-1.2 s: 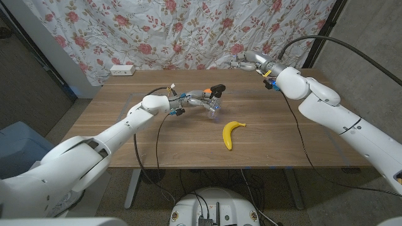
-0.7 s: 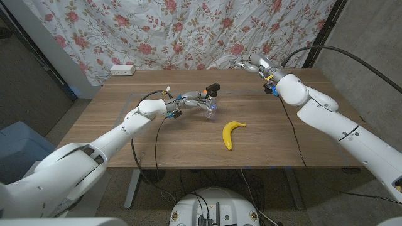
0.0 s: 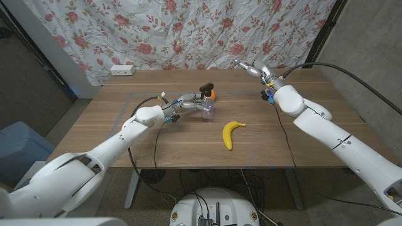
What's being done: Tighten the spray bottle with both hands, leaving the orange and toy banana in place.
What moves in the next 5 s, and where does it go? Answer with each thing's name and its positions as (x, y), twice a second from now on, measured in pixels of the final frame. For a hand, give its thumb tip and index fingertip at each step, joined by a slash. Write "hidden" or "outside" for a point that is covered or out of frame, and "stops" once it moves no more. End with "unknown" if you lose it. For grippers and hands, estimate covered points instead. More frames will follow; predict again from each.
clear spray bottle with black trigger: (207, 100) (204, 102) (202, 105) (201, 106) stops
left robot hand: (209, 110)/(209, 98) (206, 111)/(206, 100) (204, 113)/(205, 102) (203, 115)/(203, 103) (202, 116)/(204, 105) (201, 116)/(204, 106) (201, 116)/(204, 107) (200, 116)/(201, 105) (199, 115)/(200, 104) (199, 115)/(199, 104) (193, 113)/(195, 102)
right robot hand: (236, 62)/(234, 60) (241, 64)/(238, 61) (245, 66)/(243, 62) (249, 68)/(247, 63) (250, 69)/(247, 65) (251, 71)/(247, 66) (251, 72)/(247, 67) (251, 72)/(248, 68) stops

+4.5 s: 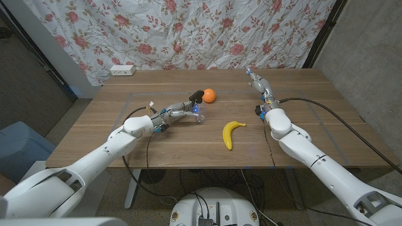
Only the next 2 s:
left robot hand: (199, 115)/(199, 104) (193, 113)/(195, 102) (188, 111)/(191, 100) (183, 106)/(186, 97) (179, 102)/(181, 93)

